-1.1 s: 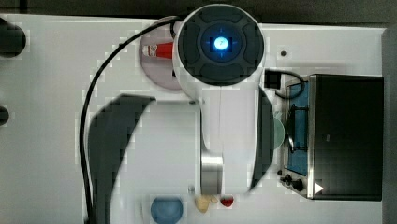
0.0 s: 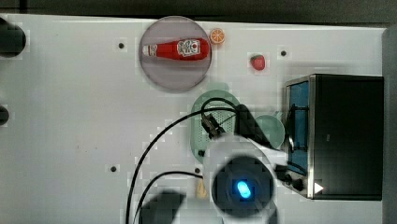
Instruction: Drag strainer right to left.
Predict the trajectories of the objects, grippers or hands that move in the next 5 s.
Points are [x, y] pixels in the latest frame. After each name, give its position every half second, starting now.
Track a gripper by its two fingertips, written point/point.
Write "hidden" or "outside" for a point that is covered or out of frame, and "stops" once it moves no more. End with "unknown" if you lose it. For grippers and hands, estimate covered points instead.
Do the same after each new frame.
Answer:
green oval strainer: [216, 129] [216, 129] [216, 129] [212, 129] [200, 132] [183, 128] [167, 133] [151, 131] [135, 130] [120, 129] [105, 129]
gripper: [232, 159]/[213, 128] [213, 161]/[205, 133] [209, 149]/[205, 124] [195, 151]/[193, 126] [181, 153]/[180, 128] [163, 145]/[161, 120] [148, 148]/[147, 123] [133, 150]/[131, 126] [116, 141]/[115, 116] [100, 140]/[100, 115] [88, 142]/[89, 118]

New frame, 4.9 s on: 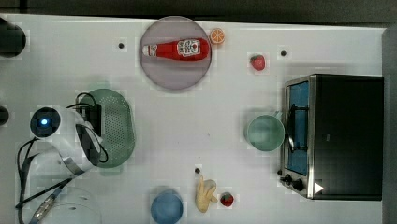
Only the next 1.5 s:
green oval strainer: [109, 128] [94, 130] [89, 132] [89, 132]
gripper: [92, 143]/[93, 119] [77, 143]/[79, 118] [87, 159]/[87, 134] [90, 139]/[81, 109]

